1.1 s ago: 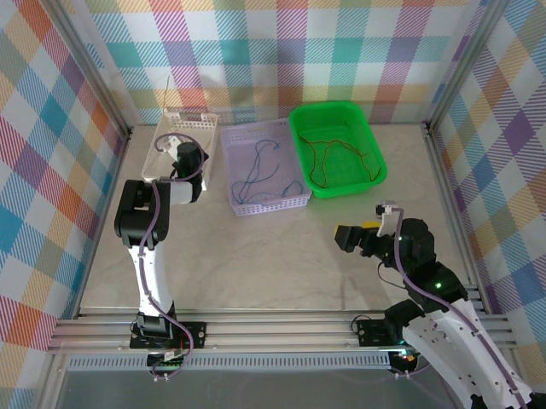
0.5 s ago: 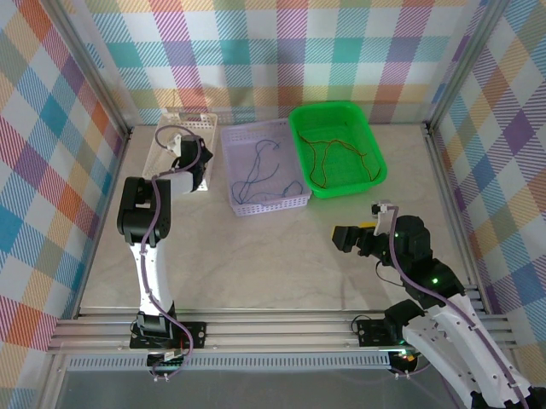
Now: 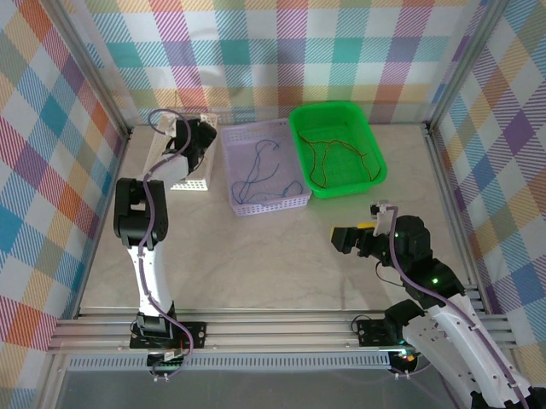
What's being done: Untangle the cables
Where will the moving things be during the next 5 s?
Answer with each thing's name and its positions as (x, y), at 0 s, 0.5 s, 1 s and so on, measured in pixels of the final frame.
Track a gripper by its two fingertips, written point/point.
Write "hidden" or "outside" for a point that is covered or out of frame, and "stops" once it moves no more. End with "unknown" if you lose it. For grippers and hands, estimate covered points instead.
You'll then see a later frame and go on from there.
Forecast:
white perforated basket: (181, 151) (181, 151) (181, 151) (181, 151) (182, 149) (181, 152) (179, 154) (178, 157) (176, 159) stops
yellow cable: (185, 145) (187, 147) (187, 147) (187, 147) (187, 147) (186, 148) (184, 151) (183, 153) (182, 155) stops
robot's left gripper: (195, 147)/(207, 131) (169, 127)/(180, 108) (173, 153)/(184, 138) (183, 148)/(195, 135) (191, 141)/(193, 138) (193, 145)/(193, 145) (194, 158)/(194, 157) (187, 160)/(187, 160) (190, 168)/(190, 168) (183, 168)/(192, 155) (169, 147)/(186, 123)

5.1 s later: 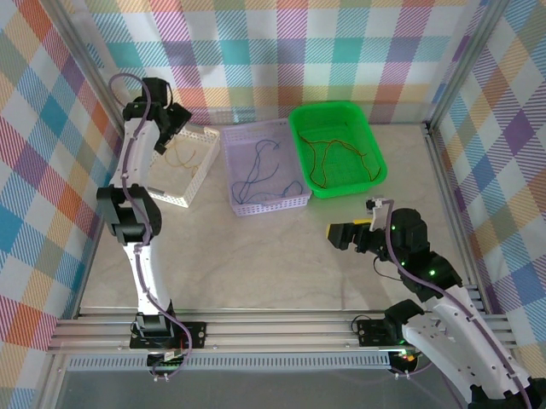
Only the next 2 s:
robot's left gripper: (166, 144)/(184, 121) (157, 165)/(187, 150) (157, 208)/(187, 197) (155, 213)/(183, 203) (169, 206)/(198, 201)
robot's right gripper: (329, 226)/(352, 223) (358, 193)/(391, 195) (369, 205)/(400, 209) (367, 197)/(396, 199) (367, 196)/(395, 198)

